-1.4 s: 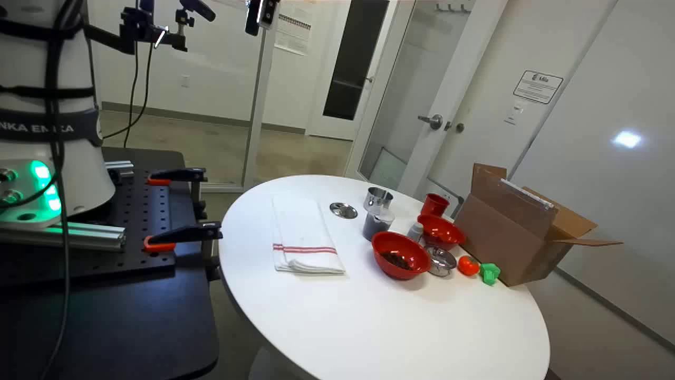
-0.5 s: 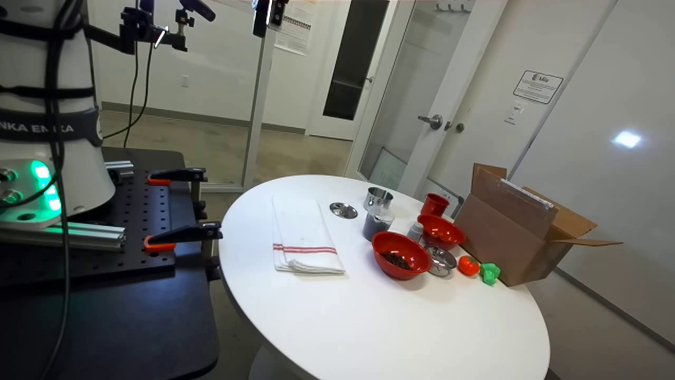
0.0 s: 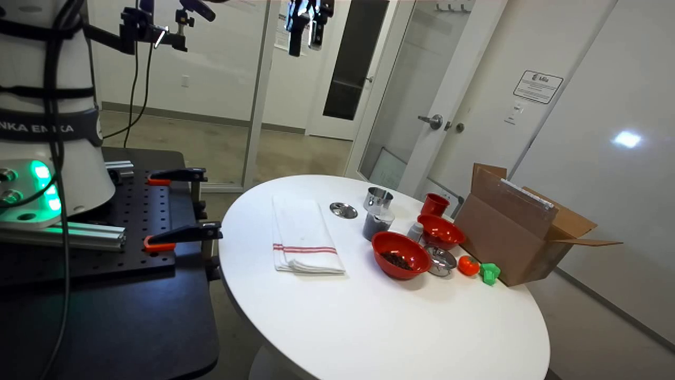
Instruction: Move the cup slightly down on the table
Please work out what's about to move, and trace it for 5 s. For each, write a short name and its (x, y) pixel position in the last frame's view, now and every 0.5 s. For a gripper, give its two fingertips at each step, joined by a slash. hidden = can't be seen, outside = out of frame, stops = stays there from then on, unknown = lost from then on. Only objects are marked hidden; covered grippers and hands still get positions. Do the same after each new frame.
gripper: (317, 50)/(297, 57) (323, 76)/(302, 78) (324, 75)/(303, 77) (340, 79)/(319, 80) (362, 113)/(337, 111) (377, 142)/(351, 134) (379, 144)/(353, 135) (380, 154)/(357, 144) (393, 167)/(370, 156) (405, 185)/(381, 174) (403, 202)/(379, 190)

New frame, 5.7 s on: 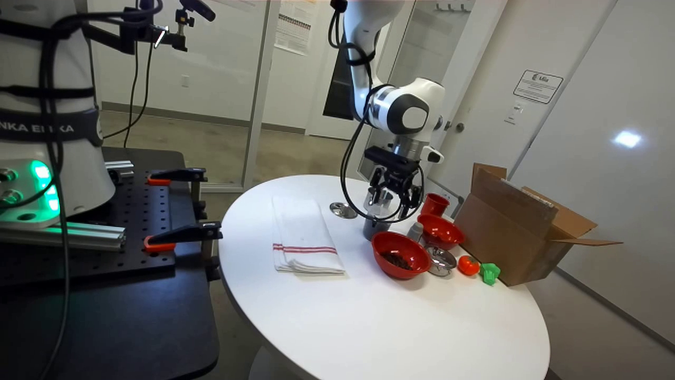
clear plastic cup with dark contents: (378, 223) (378, 223) (378, 223) (378, 223) (378, 223) (377, 220) (375, 210) (373, 200) (362, 196) (346, 195) (342, 193)
gripper: (400, 218)/(376, 204) (397, 221)/(377, 208) (403, 221)/(380, 207) (398, 227)/(381, 215) (392, 224)/(388, 222) (391, 219)/(390, 219) (387, 209)/(387, 209) (390, 200)/(390, 200) (381, 191)/(381, 191) (362, 192)/(361, 192) (361, 185)/(360, 185)

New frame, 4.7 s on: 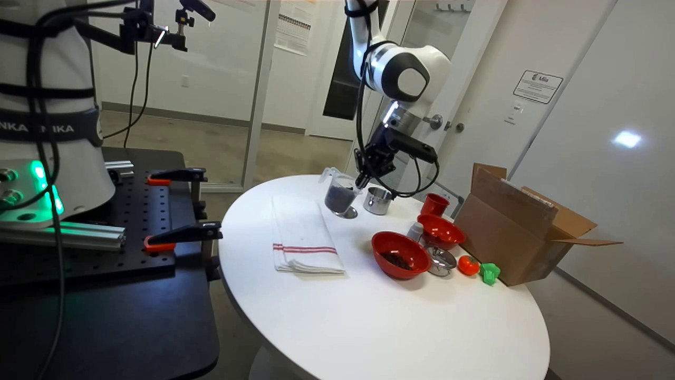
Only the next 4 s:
clear plastic cup with dark contents: (342, 193) (341, 192) (336, 194) (345, 204) (345, 215) (345, 219) stops
gripper: (360, 189)/(359, 188) (360, 187)/(360, 187) (354, 189)/(354, 189) (363, 198)/(362, 198) (362, 210)/(361, 210) (363, 216)/(362, 216) (368, 219)/(362, 218) (377, 216)/(357, 212) (387, 189)/(360, 181)

